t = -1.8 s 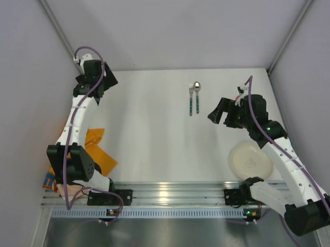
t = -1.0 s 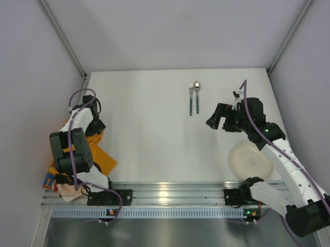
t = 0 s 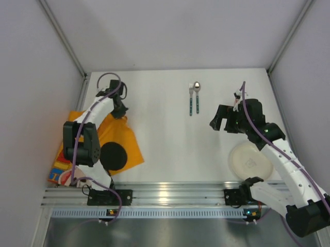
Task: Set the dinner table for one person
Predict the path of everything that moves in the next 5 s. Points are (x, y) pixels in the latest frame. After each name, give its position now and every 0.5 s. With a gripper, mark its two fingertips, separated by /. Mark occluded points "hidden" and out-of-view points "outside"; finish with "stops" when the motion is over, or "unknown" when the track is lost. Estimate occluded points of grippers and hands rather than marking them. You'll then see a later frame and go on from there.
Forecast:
orange Mickey Mouse placemat: (93, 148) (119, 136) (124, 134) (124, 134) (128, 137) (141, 142) (157, 147) (164, 149) stops
robot's left gripper: (121, 117)/(121, 117) (162, 111)/(176, 102) (122, 105)/(136, 94) (109, 123)/(124, 112) (108, 125)/(123, 114) (112, 126)/(126, 116) (120, 123)/(134, 114) (125, 121)/(139, 113) stops
robot's right gripper: (211, 123)/(228, 125) (209, 124)/(226, 125) (175, 128)/(188, 131) (165, 125)/(178, 128) (157, 129)/(164, 130) (178, 140)/(178, 140) (208, 145)/(208, 145) (206, 119)/(218, 120) (196, 86)/(205, 87) (198, 93)/(204, 94) (197, 99)/(201, 99)

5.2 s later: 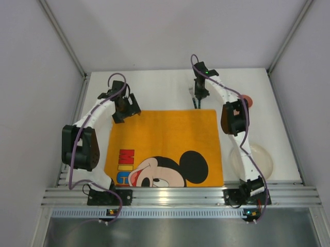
green-handled spoon: (199, 97) (210, 90) (206, 133) (202, 154) stops
green-handled fork: (193, 99) (193, 99) (193, 99) (193, 99) (193, 99) (193, 99) hidden (168, 75) (143, 117) (131, 144) (132, 149)
robot's left gripper: (124, 121)/(139, 115) (127, 115)/(142, 108) (157, 94)/(171, 89) (174, 96)/(186, 91) (188, 96)/(199, 92) (189, 101)/(200, 102) (191, 100)/(191, 100) (182, 80)/(183, 80) (137, 121)/(138, 121) (129, 148)/(130, 148) (121, 151)/(139, 148)
robot's right gripper: (199, 99)/(200, 99) (209, 89)/(210, 89) (206, 132)/(207, 132) (198, 154)/(204, 156) (196, 155)/(208, 157) (200, 157)/(211, 158) (203, 159)/(215, 160) (200, 130)/(218, 131) (220, 118)/(238, 122) (228, 114)/(246, 120) (236, 95)/(252, 103)

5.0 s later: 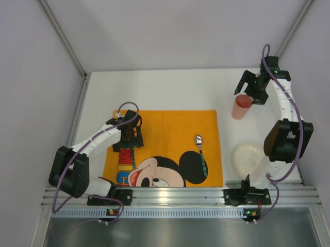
pink cup: (242, 107) (239, 102) (221, 102) (204, 109) (199, 114) stops
cream plate: (251, 162) (251, 162) (251, 162) (251, 162) (251, 162) (251, 162) (251, 162) (251, 162) (251, 162) (253, 165) (254, 132)
robot's left gripper: (121, 151)/(138, 148) (119, 148)/(137, 145) (120, 143)/(137, 140) (120, 143)/(137, 140) (119, 143)/(136, 140) (125, 129)/(142, 127) (192, 118)/(205, 124) (223, 146)/(233, 153) (231, 154)/(241, 159) (236, 155)/(237, 155) (235, 124)/(235, 124)
robot's right gripper: (236, 95)/(252, 103) (229, 97)/(230, 97) (215, 96)/(215, 96) (195, 103)/(195, 103) (188, 114)/(194, 113) (191, 105)/(208, 103) (237, 127)/(257, 134) (257, 118)/(275, 131) (261, 120)/(281, 134) (263, 123)/(284, 137) (288, 92)/(309, 111)

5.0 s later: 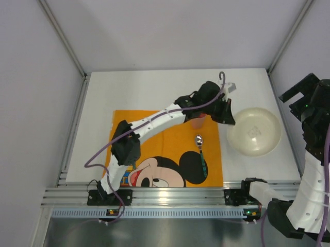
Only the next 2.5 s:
cream plate: (254, 132) (176, 128) (164, 148) stops
robot's left gripper: (234, 123)/(235, 123) (155, 132)/(155, 132) (139, 146)/(150, 145) (108, 120)/(127, 116) (107, 131)/(123, 128) (109, 121)/(125, 120)
robot's right gripper: (288, 92)/(309, 111) (249, 101)/(267, 115) (242, 109)/(260, 120) (226, 101)/(245, 107) (221, 99)/(239, 103) (215, 97)/(232, 100)

